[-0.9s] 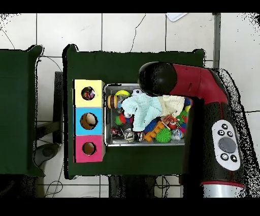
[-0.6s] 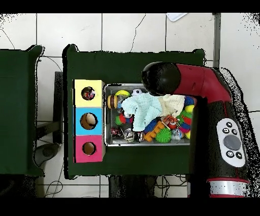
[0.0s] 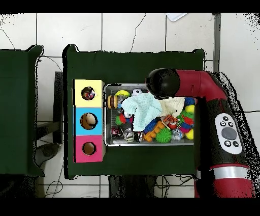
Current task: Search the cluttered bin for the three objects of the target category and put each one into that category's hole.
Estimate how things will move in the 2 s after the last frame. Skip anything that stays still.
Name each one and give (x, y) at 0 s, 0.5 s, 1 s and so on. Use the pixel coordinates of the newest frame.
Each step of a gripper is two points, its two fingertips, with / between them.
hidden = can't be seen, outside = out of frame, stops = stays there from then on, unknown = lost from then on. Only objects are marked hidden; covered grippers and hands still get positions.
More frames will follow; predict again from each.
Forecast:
gripper: (156, 82)/(164, 79) (154, 86)/(161, 83) (153, 85)/(160, 82) (156, 84)/(156, 84) (151, 88)/(153, 87)

